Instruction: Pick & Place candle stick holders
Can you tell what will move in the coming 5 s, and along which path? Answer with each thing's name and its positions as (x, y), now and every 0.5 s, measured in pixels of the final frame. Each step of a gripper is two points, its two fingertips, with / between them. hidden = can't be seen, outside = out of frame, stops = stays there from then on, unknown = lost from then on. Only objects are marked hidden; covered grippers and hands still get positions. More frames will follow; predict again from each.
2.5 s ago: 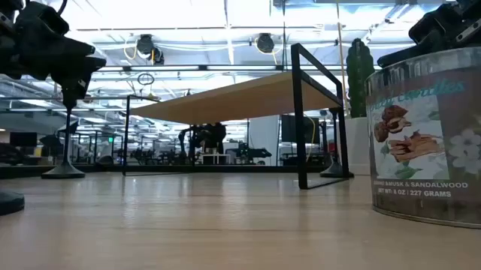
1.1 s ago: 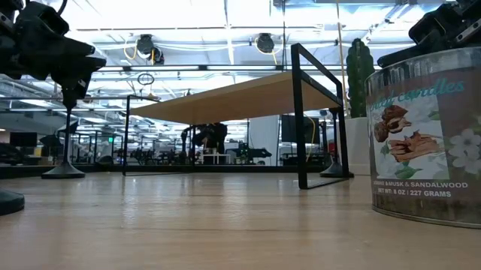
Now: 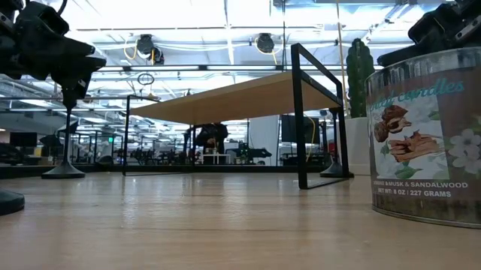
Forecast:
robot's right gripper: (379, 86)/(379, 86) (367, 44)/(367, 44) (365, 46)/(365, 46) (357, 55)/(358, 58) (346, 51)/(354, 59) (342, 73)/(354, 81) (337, 86)/(348, 94) (329, 74)/(339, 81) (330, 76)/(341, 86) (333, 81)/(345, 89) (331, 93)/(345, 100)

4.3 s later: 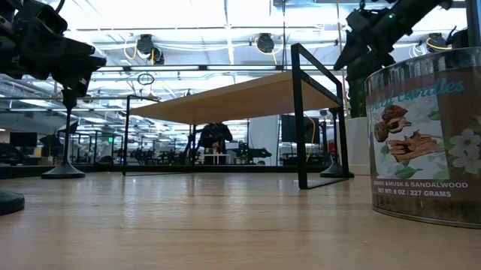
robot's right gripper: (333, 73)/(345, 83) (330, 89)/(343, 96) (332, 94)/(347, 101) (332, 95)/(348, 103) (333, 103)/(349, 111) (327, 94)/(339, 102) (329, 97)/(339, 103) (332, 101)/(342, 106) (327, 108)/(337, 113) (334, 111)/(335, 112) (336, 109)/(336, 110)

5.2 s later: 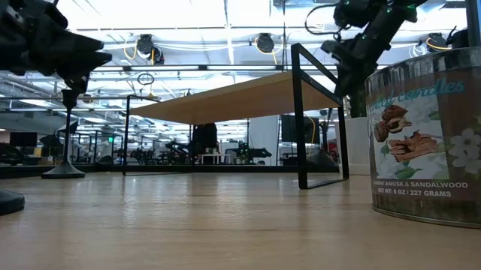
black candlestick holder: (328, 128) (316, 103) (301, 81) (286, 58) (271, 35) (255, 20) (238, 9) (228, 8) (218, 10) (209, 11) (201, 9)
robot's left gripper: (112, 57)/(103, 46) (118, 58)/(114, 48) (115, 31)/(110, 19) (113, 24)/(108, 10) (121, 14)/outside outside outside outside outside outside outside
robot's right gripper: (334, 102)/(334, 102) (326, 74)/(326, 74) (318, 48)/(318, 48) (309, 28)/(309, 28) (297, 15)/(297, 15) outside outside outside outside outside outside

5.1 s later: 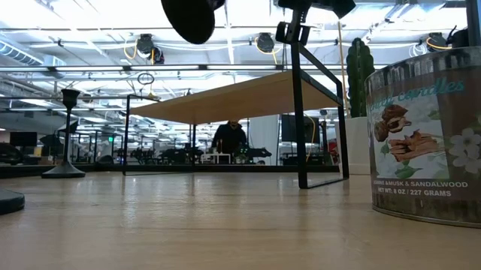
black candlestick holder: (200, 9) (200, 8) (195, 8) (201, 8) (207, 8) (212, 8) (214, 8) (225, 8) (230, 5) (220, 10) (198, 35)
robot's left gripper: outside (279, 1)/outside outside outside outside outside outside outside outside outside (206, 14)/(212, 11)

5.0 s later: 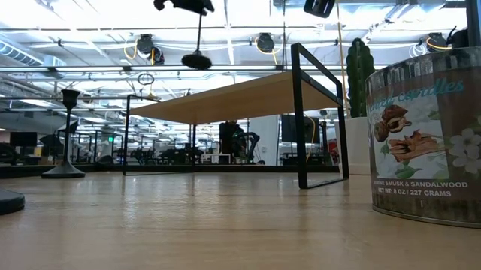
black candlestick holder: (198, 35) (201, 54) (204, 71) (203, 79) (197, 81) (195, 81) (193, 81) (190, 81) stops
robot's left gripper: (206, 14)/(212, 11) (202, 32)/(208, 30) (212, 56)/(218, 55) (213, 63)/(218, 62) (205, 70)/(210, 69) (202, 74)/(210, 72) (197, 61)/(206, 59) (196, 43)/(204, 40) (196, 39)/(203, 35) (183, 27)/(190, 23) (141, 36)/(150, 29)

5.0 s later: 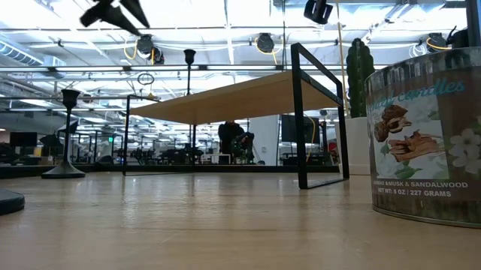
black candlestick holder: (67, 135) (67, 135) (67, 135) (67, 135) (67, 135) (67, 135) (65, 135) (68, 135) (74, 125) (88, 77) (97, 48)
robot's left gripper: (141, 36)/(150, 29) (98, 50)/(109, 44) (67, 58)/(80, 55) (72, 70)/(85, 70) (61, 83)/(74, 84) (59, 82)/(69, 83) (43, 93)/(58, 95) (66, 102)/(68, 102) (70, 94)/(70, 94) (78, 50)/(78, 50) outside
robot's right gripper: outside outside outside/(305, 9) outside/(305, 9) outside stops

